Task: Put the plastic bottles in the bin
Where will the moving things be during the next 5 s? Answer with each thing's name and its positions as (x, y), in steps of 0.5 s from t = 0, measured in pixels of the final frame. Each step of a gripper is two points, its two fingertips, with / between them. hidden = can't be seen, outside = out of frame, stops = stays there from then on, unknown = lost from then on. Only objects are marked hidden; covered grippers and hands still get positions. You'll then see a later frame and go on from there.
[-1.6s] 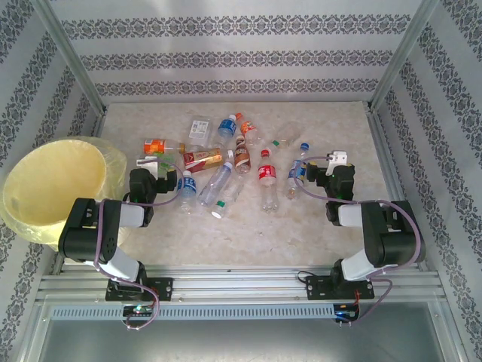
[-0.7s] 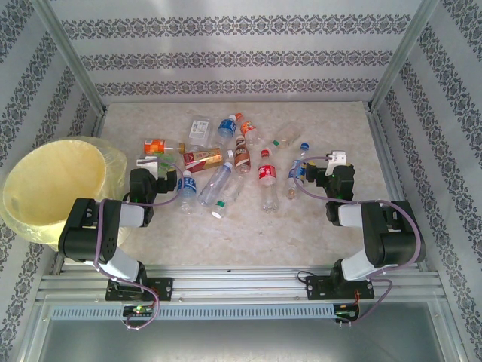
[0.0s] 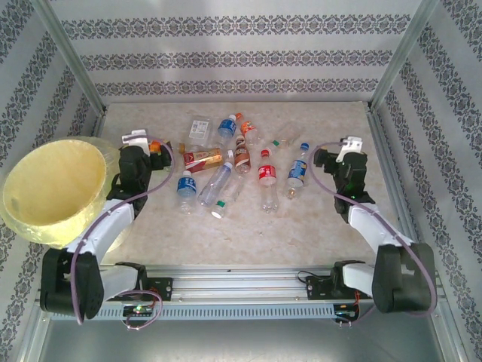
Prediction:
blue-capped bottle with blue label: (297, 171) (297, 171) (297, 171) (299, 171) (303, 165) (298, 149) (279, 140) (260, 144) (247, 141) (204, 128) (132, 119)
robot's left gripper: (136, 146)/(164, 143) (190, 162)/(216, 157) (191, 179)/(216, 171) (197, 180)/(222, 174) (212, 170)/(235, 166) (235, 153)/(255, 150) (256, 137)/(272, 136) (260, 136)/(271, 134) (249, 134)/(258, 130) (201, 118)/(213, 115) (124, 96)/(143, 93)
robot's right gripper: (323, 147)/(350, 152) (315, 165)/(336, 178) (289, 182)/(312, 191) (287, 182)/(307, 190) (295, 182)/(309, 187) (293, 161)/(307, 165) (267, 161)/(279, 160) (257, 165)/(268, 162) (252, 164)/(272, 157) (287, 149)/(313, 150) (306, 148)/(330, 157)

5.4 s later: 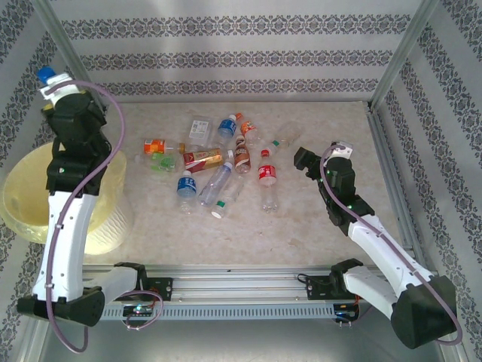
blue-capped bottle with blue label: (72, 121) (68, 142) (65, 163) hidden hidden (69, 210) stops
robot's left gripper: (55, 105)/(76, 97) (38, 151)/(56, 138) (51, 174)/(67, 158) (51, 176)/(68, 157) (54, 160)/(77, 134) (121, 131)/(151, 118) (180, 146)/(210, 145) (173, 186)/(200, 184) (174, 192)/(196, 189) (178, 194)/(193, 192) (178, 189)/(193, 187)
robot's right gripper: (303, 149)/(327, 158) (298, 150)/(321, 159) (296, 149)/(319, 157) (296, 149)/(320, 157) (297, 156)/(321, 165) (295, 167)/(318, 176) (295, 168)/(318, 177) (296, 170)/(319, 179) (295, 170)/(319, 179) (273, 176)/(296, 175) (246, 189)/(265, 175)

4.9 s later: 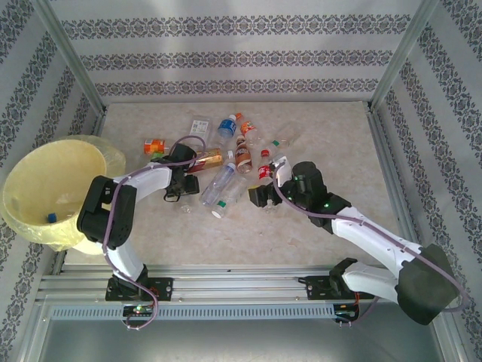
white-capped bottle with blue label: (185, 191) (167, 163) (149, 135) (127, 116) hidden (36, 179) hidden hidden hidden hidden hidden
robot's left gripper: (178, 192)/(193, 190) (171, 170)/(186, 168) (161, 125)/(177, 123) (103, 115)/(124, 111) (51, 147)/(72, 138) (22, 188)/(38, 175) (21, 209)/(44, 187) (39, 200)/(65, 174) (80, 164)/(111, 146) (162, 140)/(192, 136) (200, 163)/(224, 165)
robot's right gripper: (250, 188)/(269, 175) (237, 189)/(253, 170) (233, 183)/(250, 162) (234, 177)/(253, 157) (227, 174)/(245, 153) (225, 175)/(242, 152) (225, 176)/(242, 154) (228, 171)/(247, 152) (239, 166)/(263, 158) (253, 161)/(279, 163) (264, 165)/(289, 168)

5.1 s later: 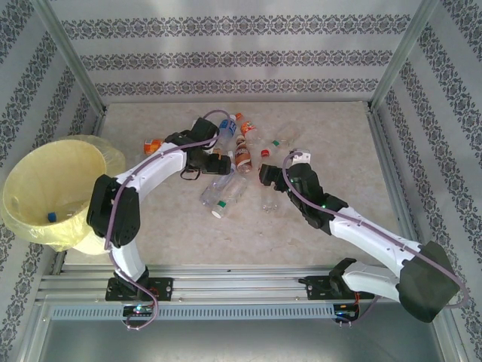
unlabelled bluish clear bottle: (218, 184) (218, 184) (211, 184) (209, 184) (211, 173) (200, 157) (167, 140) (141, 126) hidden hidden hidden
robot's left gripper: (202, 168)/(225, 170) (208, 176)/(227, 179) (201, 184)/(219, 187) (202, 185)/(217, 186) (208, 174)/(221, 174) (207, 157)/(219, 156) (172, 139)/(186, 137) (123, 125)/(140, 122) (52, 143)/(70, 135) (57, 180)/(73, 170) (71, 180)/(90, 166)
robot's right gripper: (266, 166)/(291, 169) (270, 167)/(295, 171) (271, 169)/(296, 173) (269, 172)/(294, 175) (265, 172)/(290, 174) (250, 169)/(274, 165) (225, 166)/(245, 154) (221, 168)/(240, 155) (226, 172)/(247, 159) (228, 174)/(248, 160) (227, 176)/(247, 162)

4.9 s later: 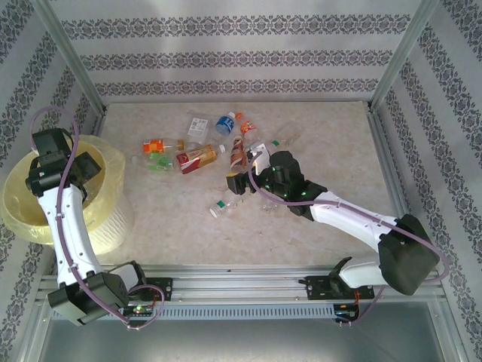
clear bottle with green neck band: (231, 198) (231, 198) (231, 198) (231, 198) (231, 198) (231, 198) (234, 184) (246, 170) (263, 159) (262, 155) (261, 153)
robot's left gripper: (70, 180)/(88, 167) (73, 179)/(96, 162) (81, 157)/(110, 139) (142, 139)/(170, 131) (162, 138)/(190, 133) (158, 137)/(187, 134) (171, 138)/(197, 136) (198, 133)/(221, 136) (234, 143)/(254, 150) (258, 149)/(274, 159) (265, 148)/(275, 156)
robot's right gripper: (228, 175)/(248, 161) (227, 178)/(247, 165) (231, 169)/(255, 170) (237, 174)/(259, 188) (236, 176)/(256, 190) (232, 182)/(251, 195) (234, 175)/(245, 182) (243, 149)/(254, 154) (264, 139)/(273, 144) (265, 134)/(273, 140) (264, 132)/(273, 140)

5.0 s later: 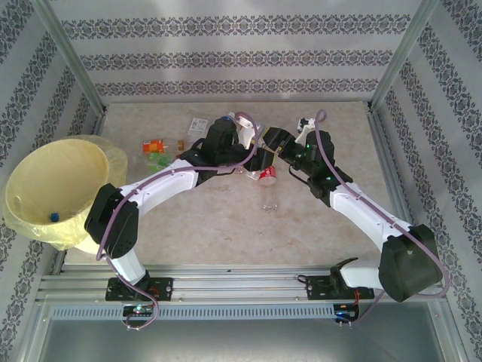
clear bottle with green neck band: (261, 153) (251, 150) (236, 145) (205, 135) (163, 133) (123, 152) (83, 171) hidden hidden hidden hidden
robot's left gripper: (265, 148)/(275, 155) (256, 143)/(267, 149) (235, 140)/(249, 145) (204, 130)/(220, 134) (145, 117)/(166, 118) (62, 147)/(85, 139) (57, 170)/(77, 160) (67, 182)/(90, 168) (62, 180)/(91, 161) (72, 166)/(103, 147) (116, 144)/(149, 134)
robot's right gripper: (264, 132)/(273, 140) (262, 131)/(274, 140) (266, 134)/(281, 136) (261, 141)/(276, 139) (250, 141)/(267, 137) (245, 138)/(261, 135) (245, 138)/(260, 135) (245, 138)/(261, 135) (246, 137)/(262, 134) (253, 135)/(271, 135) (274, 138)/(294, 145)

